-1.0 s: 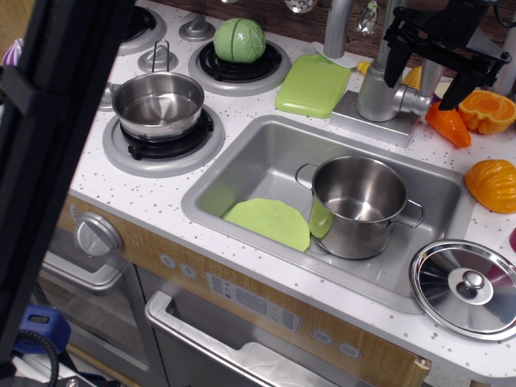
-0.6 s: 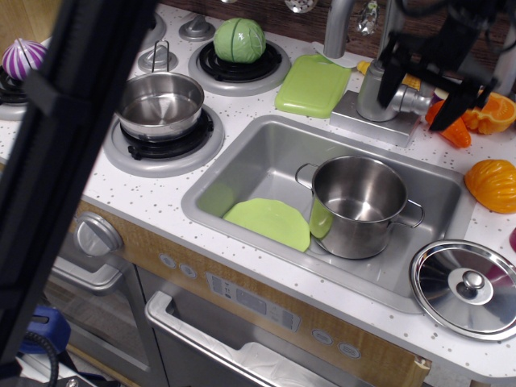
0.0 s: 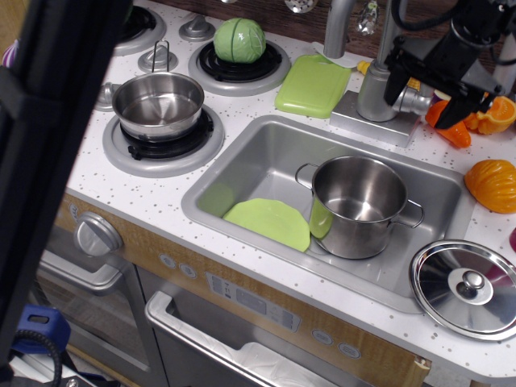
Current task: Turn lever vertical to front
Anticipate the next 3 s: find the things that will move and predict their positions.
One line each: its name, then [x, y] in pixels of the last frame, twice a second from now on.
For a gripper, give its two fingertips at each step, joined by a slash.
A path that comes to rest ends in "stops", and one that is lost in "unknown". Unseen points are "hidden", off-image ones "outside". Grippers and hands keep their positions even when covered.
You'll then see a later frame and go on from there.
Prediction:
silver faucet lever: [426, 85] [426, 85] [427, 84] [427, 84] [427, 85] [424, 91] [422, 97]
black robot gripper: [389, 104]/[439, 129] [393, 90]/[443, 114] [401, 69]/[451, 90] [414, 68]/[447, 82] [415, 73]/[444, 84] [412, 83]/[441, 92] [410, 93]/[438, 101]

